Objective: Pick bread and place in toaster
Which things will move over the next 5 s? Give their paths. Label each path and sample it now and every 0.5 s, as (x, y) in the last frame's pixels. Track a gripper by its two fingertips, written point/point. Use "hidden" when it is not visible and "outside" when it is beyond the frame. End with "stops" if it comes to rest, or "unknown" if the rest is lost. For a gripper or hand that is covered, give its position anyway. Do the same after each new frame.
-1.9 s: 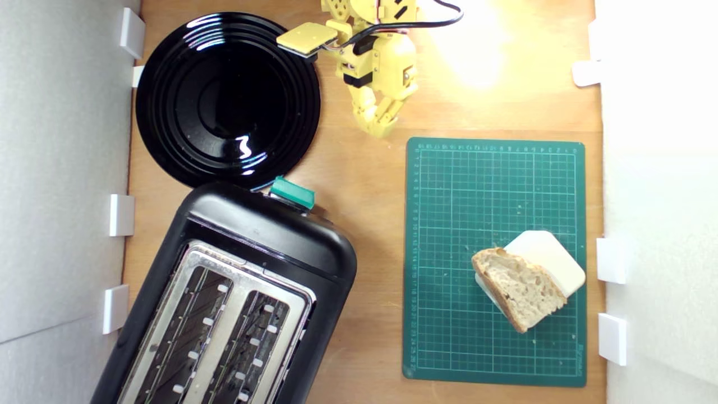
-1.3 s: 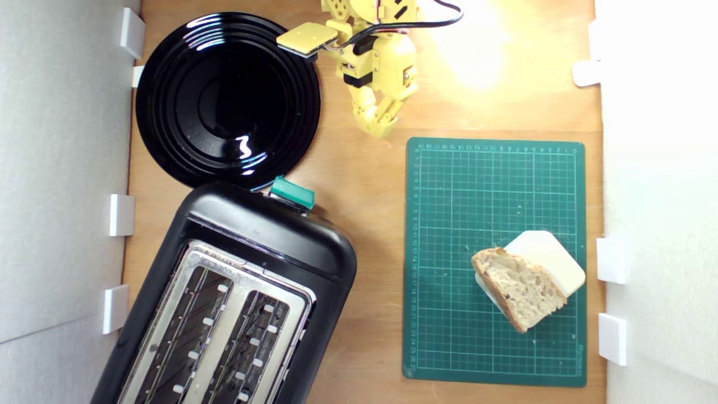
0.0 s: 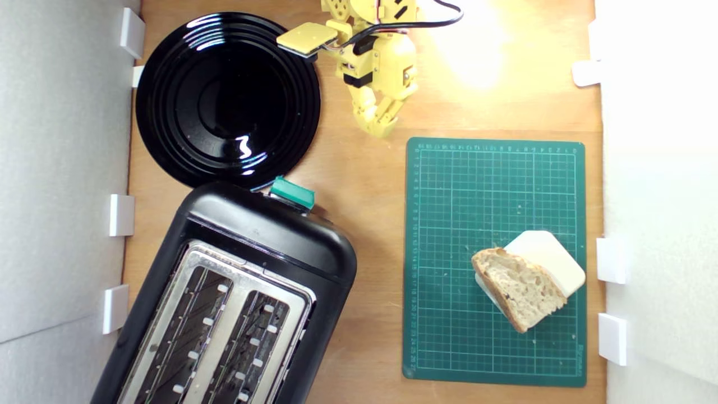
robot's right gripper: (375, 135)/(372, 132) (375, 135)/(372, 132) (375, 135)/(372, 132) (375, 135)/(372, 132) (374, 133)/(371, 130) (375, 152)/(372, 150) (390, 187)/(387, 185) (400, 191)/(398, 189) (427, 177)/(425, 177) (449, 205)/(443, 204) (467, 214)/(449, 211)

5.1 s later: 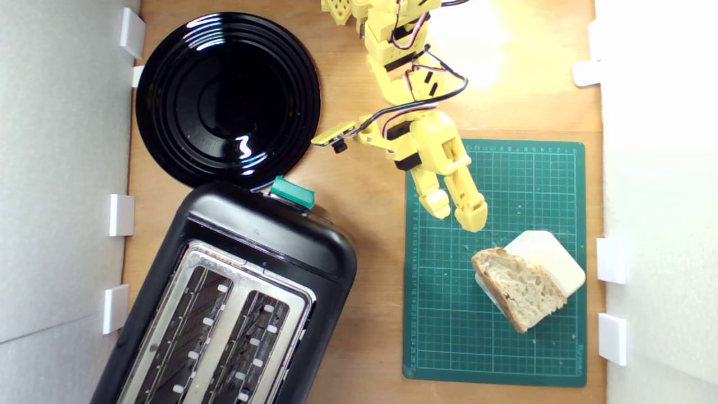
robot's right gripper: (471, 216)/(447, 213) (471, 218)/(448, 213) (477, 230)/(458, 223) (480, 244)/(463, 236) (489, 248)/(471, 240) (495, 256)/(477, 249) (501, 261)/(482, 255) (502, 267)/(483, 261) (504, 269)/(486, 263) (493, 259)/(485, 256) (491, 257)/(485, 255)

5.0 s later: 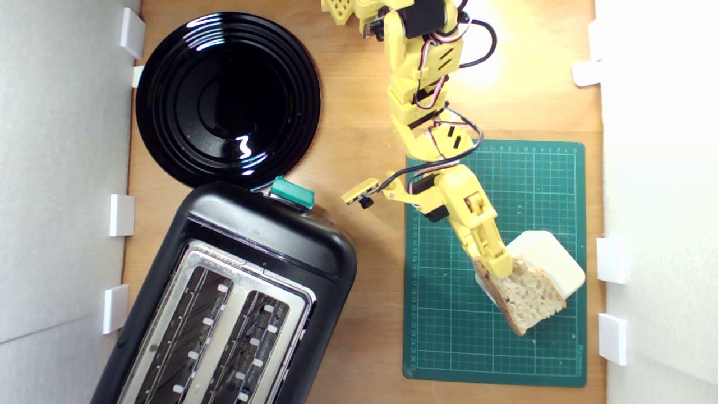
slice of bread: (519, 293) (480, 311) (477, 342) (468, 308) (414, 259) (331, 213) (249, 188) (189, 196) (164, 215) (179, 220) (181, 242)
robot's right gripper: (491, 257)/(485, 255) (456, 295)/(447, 288) (455, 318)/(442, 312) (456, 289)/(434, 286) (425, 247)/(395, 244) (335, 194)/(305, 183) (255, 165)/(224, 149) (208, 185)/(178, 165) (180, 209)/(152, 188) (192, 198)/(166, 176) (197, 217)/(168, 194)

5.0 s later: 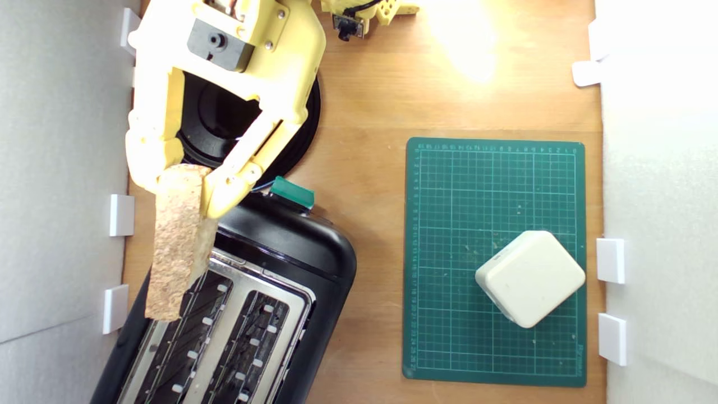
slice of bread: (181, 242) (178, 257) (191, 268) (191, 275) (189, 283) (186, 298) (187, 312) (193, 322) (188, 320) (194, 316) (194, 316)
robot's right gripper: (197, 217)/(168, 194) (194, 237)/(167, 215) (205, 249)/(178, 227) (203, 261)/(176, 240) (204, 265)/(178, 244) (204, 283)/(179, 262) (211, 295)/(188, 275) (216, 305)/(195, 286) (219, 315)/(185, 284) (222, 322)/(178, 282) (201, 307)/(148, 257)

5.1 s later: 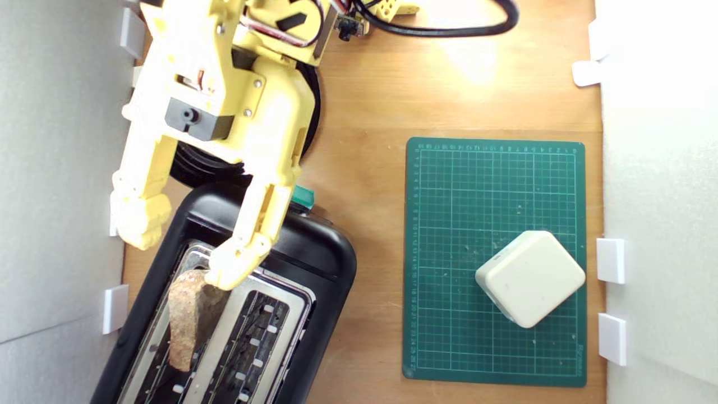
robot's right gripper: (214, 303)/(159, 254) (303, 289)/(249, 246) (384, 233)/(329, 203) (395, 173)/(377, 163) (399, 131)/(395, 129) (392, 122)/(391, 121) (389, 128)/(387, 127) (383, 128)/(382, 127) stops

